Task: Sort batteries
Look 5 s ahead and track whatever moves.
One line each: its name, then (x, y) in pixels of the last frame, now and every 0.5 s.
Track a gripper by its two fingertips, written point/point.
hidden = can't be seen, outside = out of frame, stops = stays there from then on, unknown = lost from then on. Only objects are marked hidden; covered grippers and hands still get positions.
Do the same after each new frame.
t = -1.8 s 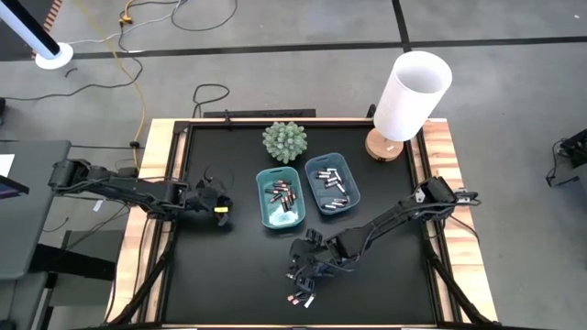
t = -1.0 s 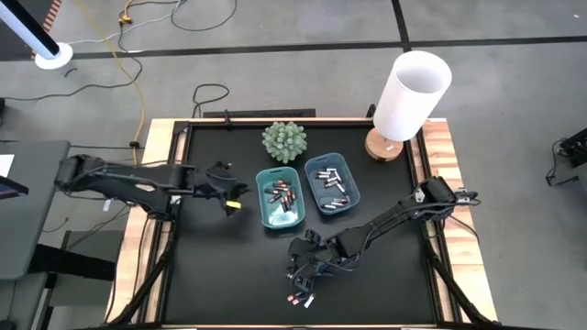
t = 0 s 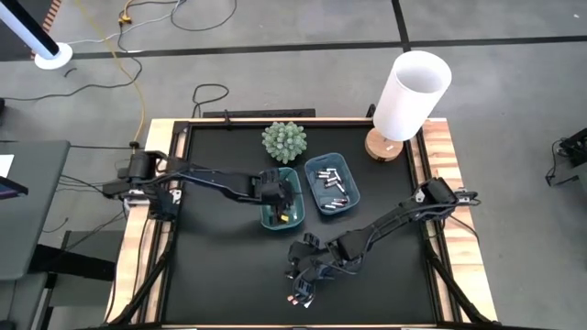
left gripper: (278, 215)/(275, 223) (274, 193)/(272, 204) (252, 197)/(251, 206) (238, 200)/(237, 210) stops
right gripper: (285, 272)/(294, 284) (285, 272)/(294, 284) (285, 272)/(294, 284) (287, 269)/(294, 282) (292, 267)/(293, 280) (294, 273)/(292, 284) (293, 276)/(290, 283) (295, 272)/(293, 276) (306, 237)/(305, 241) (316, 194)/(315, 198) (319, 184)/(318, 190)

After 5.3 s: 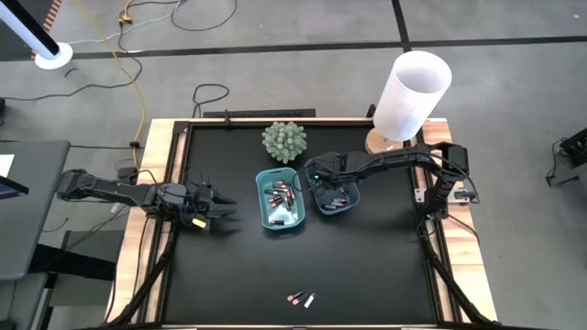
right gripper: (319, 182)/(317, 192) (321, 211)/(320, 221) (321, 240)/(322, 250) (314, 271)/(318, 282) (300, 293)/(309, 304) (302, 296)/(312, 304) (303, 296)/(312, 303) (304, 297)/(312, 303) (304, 297)/(310, 302) (304, 293)/(308, 297) (301, 284)/(306, 288)

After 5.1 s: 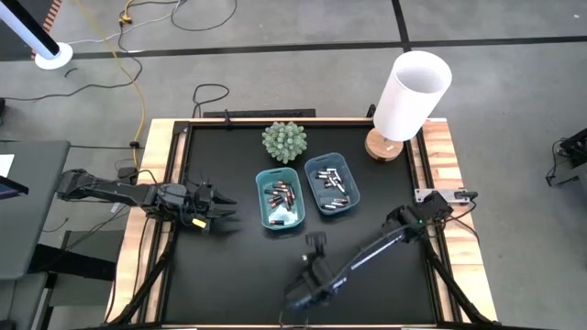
black and copper battery: hidden (289, 285) (286, 280) (284, 274) (281, 269) (279, 263) (277, 259) hidden hidden hidden hidden
right gripper: (301, 282)/(305, 286) (280, 217)/(283, 221) (301, 189)/(302, 193) (320, 191)/(323, 195) (321, 192)/(325, 198) (314, 215)/(319, 223) (290, 241)/(295, 251) (274, 247)/(278, 259) (272, 244)/(275, 256) stops

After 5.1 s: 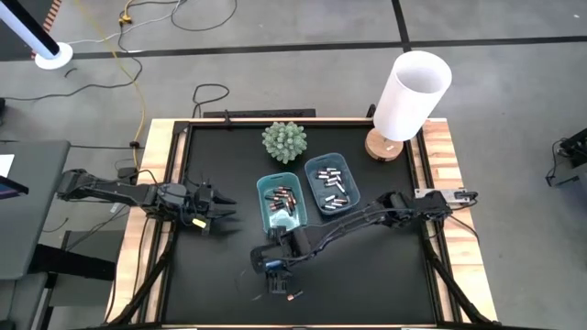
black and copper battery: hidden (279, 228) (279, 228) (279, 228) (279, 227) (279, 222) (280, 214) (281, 206) hidden hidden hidden
right gripper: (269, 248)/(271, 260) (267, 251)/(270, 263) (267, 252)/(270, 264) (267, 249)/(270, 260) (267, 243)/(270, 254) (267, 237)/(270, 248) (269, 233)/(271, 243) (270, 228)/(272, 238) stops

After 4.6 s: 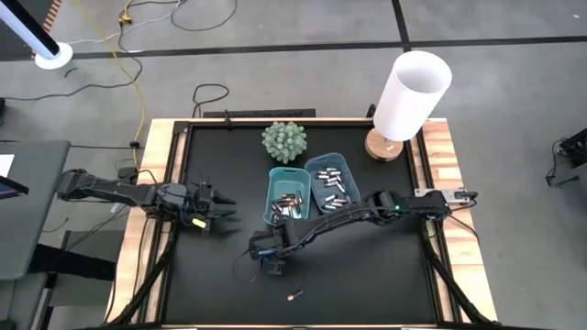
right gripper: (271, 231)/(272, 236) (273, 231)/(274, 236) (275, 208)/(276, 212) (278, 198)/(279, 203) (280, 195)/(281, 205) (279, 222)/(281, 233) (287, 251)/(291, 262) (309, 269)/(314, 280) (322, 259)/(321, 269) (312, 256)/(310, 265) (302, 263)/(300, 272)

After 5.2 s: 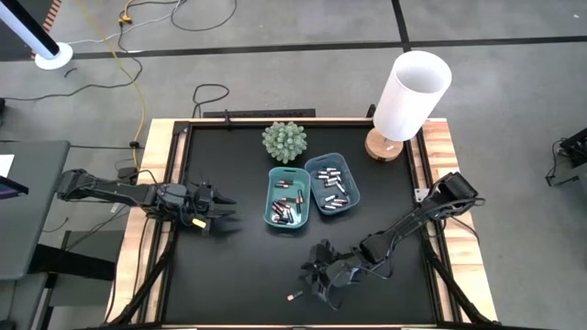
black and copper battery: (294, 295) (294, 295) (294, 295) (294, 295) (294, 295) (293, 297) (293, 292) (293, 291) (296, 285) (294, 268) hidden
right gripper: (302, 267)/(299, 277) (296, 245)/(293, 255) (292, 242)/(290, 255) (289, 248)/(290, 264) (294, 266)/(299, 286) (285, 284)/(291, 301) (287, 290)/(291, 297) (288, 288)/(291, 294) (292, 282)/(294, 289) (288, 249)/(290, 255) (281, 209)/(283, 215)

